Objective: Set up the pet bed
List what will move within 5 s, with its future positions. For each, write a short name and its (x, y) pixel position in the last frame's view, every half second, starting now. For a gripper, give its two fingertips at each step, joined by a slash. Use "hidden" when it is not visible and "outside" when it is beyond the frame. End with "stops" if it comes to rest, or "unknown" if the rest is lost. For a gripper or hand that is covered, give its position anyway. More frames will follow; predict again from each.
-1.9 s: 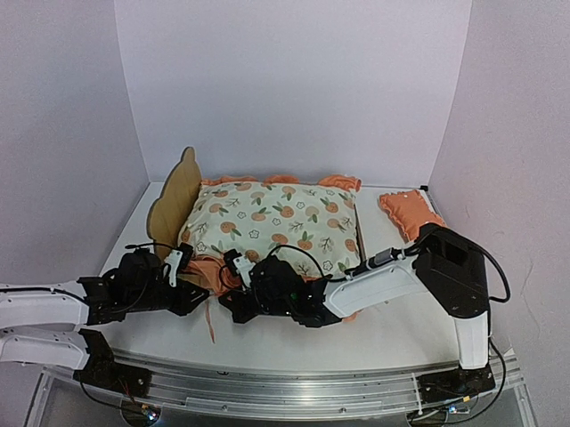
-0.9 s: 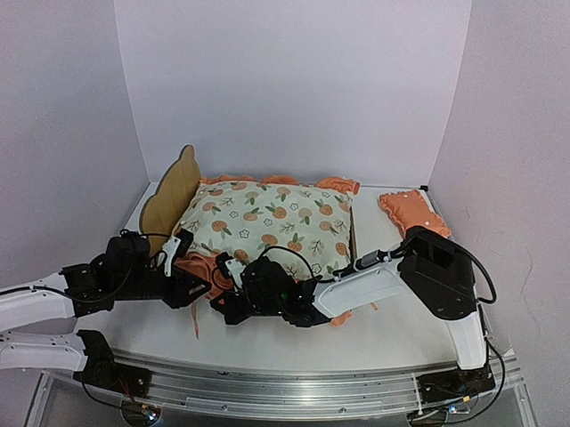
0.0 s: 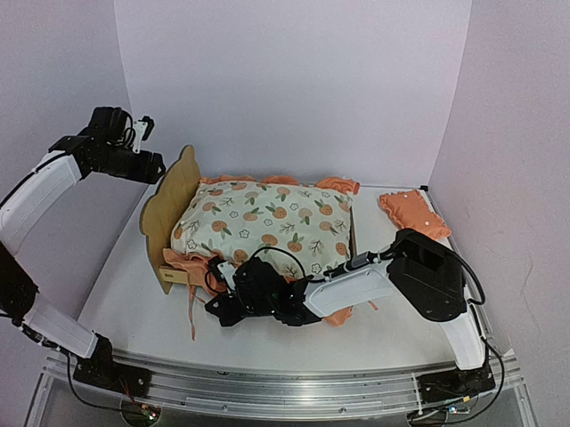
wooden pet bed frame: (249, 228) (249, 228) (254, 228) (284, 234) (298, 241) stops
fruit-print mattress with orange ruffles: (263, 242) (263, 242) (266, 243) (295, 249) (309, 254) stops
robot's left gripper: (140, 168)/(166, 172) (160, 176)/(173, 179) (172, 182)/(176, 183) (212, 173)/(215, 174) (191, 154)/(209, 159) (175, 252)/(186, 252) (203, 284)/(211, 285) (208, 281)/(215, 282) (217, 275)/(223, 276) (220, 272)/(220, 272) (213, 281)/(213, 281)
robot's right gripper: (208, 307)/(208, 307) (208, 308)/(208, 308) (209, 307)/(209, 307) (221, 303)/(221, 303) (231, 299)/(231, 299) (232, 300)/(232, 300) (228, 296)/(228, 296) (227, 296)/(227, 296) (226, 293)/(226, 293) (231, 289)/(231, 289) (223, 269)/(223, 269)

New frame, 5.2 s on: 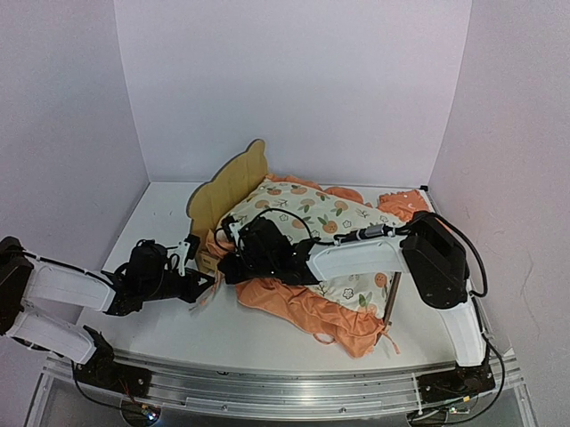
robot's left gripper: (213, 280)/(213, 280) (210, 280)/(210, 280) (211, 277)/(211, 277) (217, 279)/(217, 279) (218, 266)/(223, 269) (191, 260)/(193, 263) (198, 260)/(201, 266) (207, 265)/(210, 272) (210, 262)/(213, 267) (210, 261)/(212, 266) (210, 261)/(210, 261)

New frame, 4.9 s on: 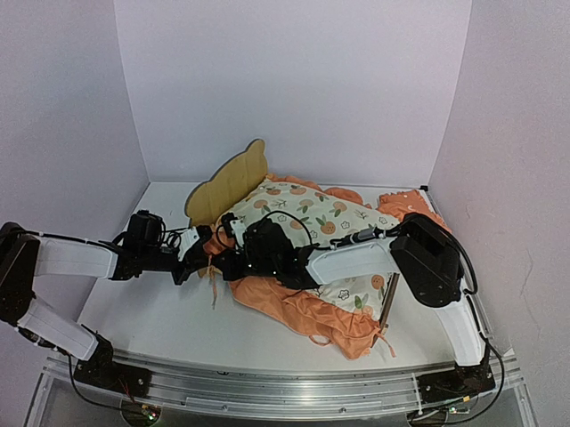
robot's left gripper: (210, 262)/(210, 262) (209, 260)/(212, 267) (212, 263)/(214, 270) (213, 264)/(213, 264) (211, 266)/(211, 266) (210, 267)/(210, 267) (205, 272)/(205, 272) (185, 272)/(185, 272) (183, 270)/(183, 270) (179, 287)/(182, 297) (184, 269)/(185, 289)
robot's right gripper: (214, 263)/(214, 263) (215, 264)/(215, 264) (214, 265)/(214, 265) (214, 265)/(214, 265) (212, 270)/(220, 268) (212, 317)/(227, 309) (224, 302)/(224, 302) (229, 275)/(229, 275) (243, 272)/(243, 272) (208, 301)/(216, 294) (225, 319)/(235, 310)

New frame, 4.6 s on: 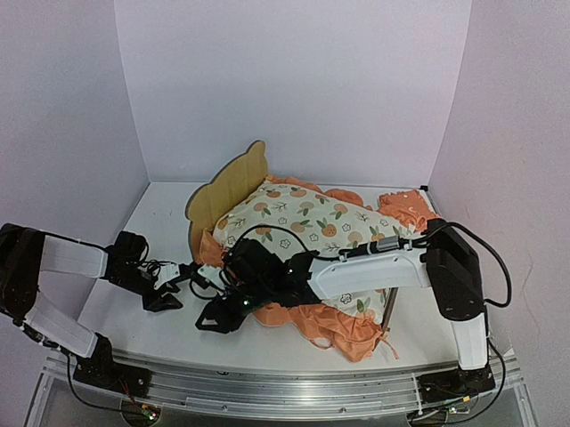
wooden pet bed frame: (297, 243) (297, 243) (297, 243) (297, 243) (297, 243) (296, 245) (288, 251) (285, 256) stops
fruit-print mattress with orange ruffles: (308, 258) (308, 258) (308, 258) (308, 258) (306, 258) (304, 259) (284, 261) (273, 264) (275, 268) stops
robot's left gripper: (178, 290)/(180, 305) (199, 266)/(198, 292) (218, 259)/(217, 272) (206, 271)/(206, 271) (205, 231)/(209, 258) (186, 218)/(198, 236) (178, 191)/(187, 206) (199, 167)/(207, 180) (185, 166)/(193, 187) (173, 268)/(175, 285) (202, 275)/(203, 290)
robot's right gripper: (200, 324)/(208, 316) (248, 285)/(261, 278) (364, 237)/(382, 237) (400, 226)/(417, 230) (399, 202)/(414, 205) (383, 218)/(394, 220) (376, 260)/(386, 260) (347, 284)/(361, 283) (361, 234)/(375, 237) (366, 261)/(380, 262) (356, 270)/(369, 273)

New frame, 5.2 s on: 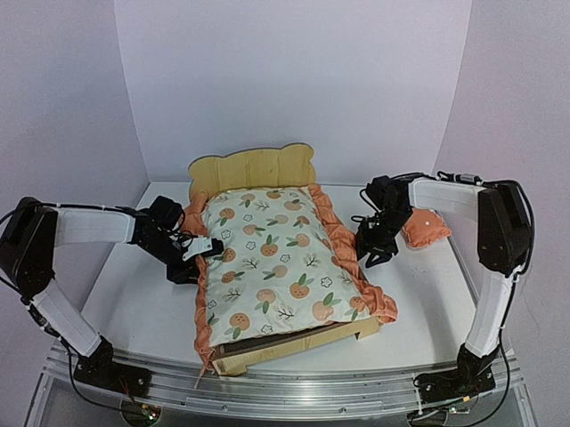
wooden pet bed frame: (285, 259) (290, 259) (294, 260) (295, 260) (295, 260) (297, 257) (305, 224) (287, 222) (271, 222) (259, 222) (246, 222)
fruit-print mattress with orange ruffles: (281, 267) (284, 266) (287, 265) (288, 265) (288, 265) (290, 262) (303, 224) (286, 227) (270, 228) (260, 226) (249, 224)
robot's left gripper: (203, 267)/(205, 282) (208, 257)/(210, 270) (212, 233)/(211, 255) (207, 262)/(200, 284) (222, 286)/(210, 306) (228, 290)/(220, 301) (234, 234)/(229, 249) (207, 222)/(200, 247) (193, 186)/(192, 213) (213, 238)/(205, 268) (209, 257)/(205, 280)
robot's right gripper: (352, 262)/(365, 266) (350, 250)/(363, 254) (347, 250)/(362, 250) (356, 268)/(372, 266) (358, 279)/(364, 279) (364, 266)/(367, 265) (368, 241)/(372, 241) (356, 254)/(360, 255) (299, 254)/(309, 257) (303, 239)/(326, 244) (344, 175)/(360, 175)

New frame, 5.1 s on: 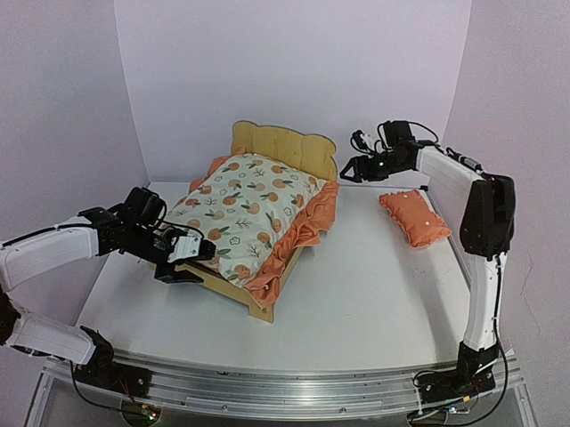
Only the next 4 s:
wooden pet bed frame: (244, 222) (244, 222) (244, 223) (267, 236) (301, 230) (304, 224) stops
fruit-print mattress with orange ruffles: (247, 223) (247, 225) (248, 227) (267, 238) (297, 234) (300, 227) (301, 224) (302, 224) (305, 221)
robot's left gripper: (205, 258)/(202, 281) (194, 261)/(195, 284) (192, 260)/(194, 283) (193, 259)/(195, 282) (206, 240)/(205, 263) (201, 223)/(200, 248) (235, 259)/(230, 287) (236, 264)/(235, 284) (243, 262)/(243, 262)
robot's right gripper: (341, 176)/(356, 175) (327, 178)/(339, 175) (330, 181)/(333, 179) (367, 207)/(371, 206) (394, 235)/(402, 234) (400, 256)/(417, 256) (359, 248)/(376, 248) (329, 250)/(346, 250) (324, 251)/(341, 250)

